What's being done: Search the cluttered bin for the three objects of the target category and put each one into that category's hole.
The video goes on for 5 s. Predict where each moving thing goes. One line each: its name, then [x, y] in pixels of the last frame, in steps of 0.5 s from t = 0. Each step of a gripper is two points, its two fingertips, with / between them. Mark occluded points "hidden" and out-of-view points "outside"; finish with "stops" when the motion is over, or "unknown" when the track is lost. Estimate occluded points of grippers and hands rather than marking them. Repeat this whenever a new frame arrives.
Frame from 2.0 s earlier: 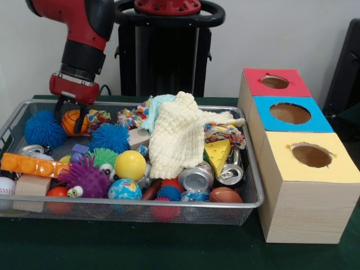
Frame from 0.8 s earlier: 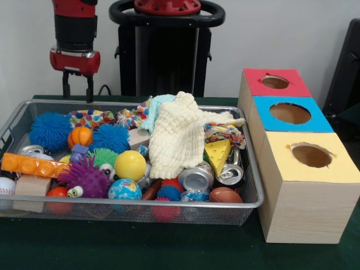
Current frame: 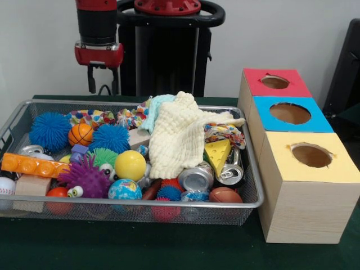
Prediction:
gripper: [112, 93]/[95, 92] [133, 93]/[116, 93] [131, 90]/[113, 90] [126, 79]/[108, 77] [139, 79]/[121, 78] [162, 87]/[143, 86] [177, 93]/[158, 92] [189, 95]/[169, 94] [190, 100]/[171, 98] [164, 110]/[146, 106] [141, 112]/[125, 108]

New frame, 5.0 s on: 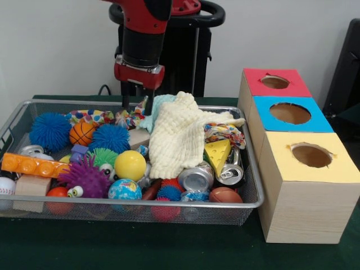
small orange basketball: [83, 134] [80, 136] [80, 136] [80, 138] [79, 138] [63, 146] [62, 148] [62, 149] [61, 150] stops
multicolored polka-dot wrapper: [131, 118] [125, 119] [124, 119] [122, 118] [102, 118] [82, 124] [79, 125] [78, 125] [79, 126] [80, 126] [75, 125]
light blue cloth: [158, 114] [156, 114] [155, 114] [154, 114] [138, 114] stops
gripper: [142, 112]/[126, 107] [134, 119]/[118, 115] [133, 121]/[117, 118] [132, 122]/[115, 119] [110, 122]/[94, 119] [94, 133]/[77, 130] [90, 138]/[73, 136] [92, 140]/[75, 138] [90, 137]/[72, 136] [94, 138]/[76, 137] [93, 137]/[75, 136]

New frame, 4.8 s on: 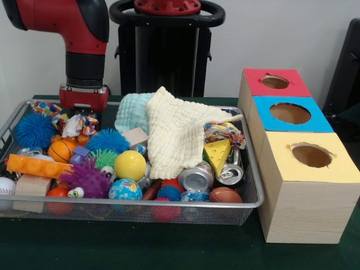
multicolored polka-dot wrapper: [80, 126] [70, 123] [62, 131] [60, 148] stops
gripper: [94, 137]/[76, 136] [89, 133]/[70, 131] [71, 116]/[51, 113] [68, 114]/[48, 111] [76, 116]/[56, 114] [101, 116]/[83, 115] [143, 117]/[124, 116] [156, 125]/[139, 125] [153, 135]/[136, 134] [151, 136]/[134, 135] [142, 135]/[141, 135]

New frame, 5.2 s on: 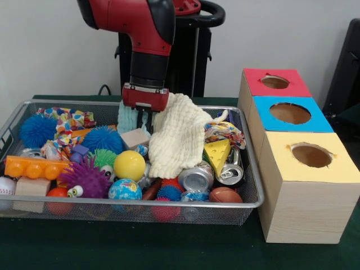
multicolored polka-dot wrapper: [60, 148] [60, 148] [60, 148] [60, 148] [60, 148] [58, 149] [57, 151] [55, 153] hidden [56, 156] [56, 155]
light blue cloth: [137, 118] [129, 116] [110, 113] [100, 114] [94, 116] [82, 117] [76, 122] [75, 130] [75, 133] stops
gripper: [141, 135]/[141, 135] [135, 130]/[135, 130] [101, 115]/[101, 115] [85, 119]/[85, 119] [82, 127]/[82, 127] [76, 122]/[76, 122] [61, 131]/[61, 131] [55, 145]/[55, 145] [63, 158]/[59, 159] [73, 160]/[53, 162] [74, 157]/[53, 159]

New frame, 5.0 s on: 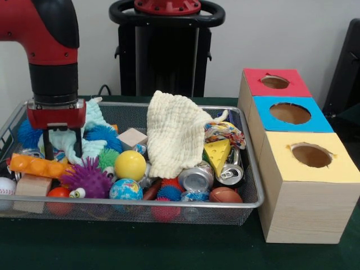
gripper: [75, 159]/[54, 161] [67, 144]/[43, 144] [74, 134]/[50, 135] [93, 124]/[72, 125] [118, 107]/[99, 108] [141, 89]/[123, 90] [152, 85]/[134, 85] [176, 90]/[159, 90] [197, 84]/[180, 83] [202, 86]/[185, 85] [197, 93]/[180, 92]

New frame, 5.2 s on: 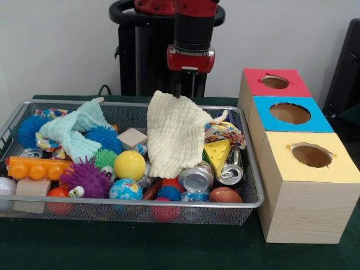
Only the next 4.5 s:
cream cloth: [177, 132] [177, 136] [177, 139] [177, 139] [172, 137] [159, 133] [149, 134] [137, 137] [109, 136] [94, 137]
gripper: [196, 95]/[179, 94] [188, 107]/[172, 106] [187, 123]/[171, 122] [178, 127]/[176, 126] [171, 124]/[171, 124] [131, 118]/[131, 118] [100, 123]/[100, 123] [87, 128]/[87, 128] [64, 123]/[64, 123] [44, 124]/[44, 124]

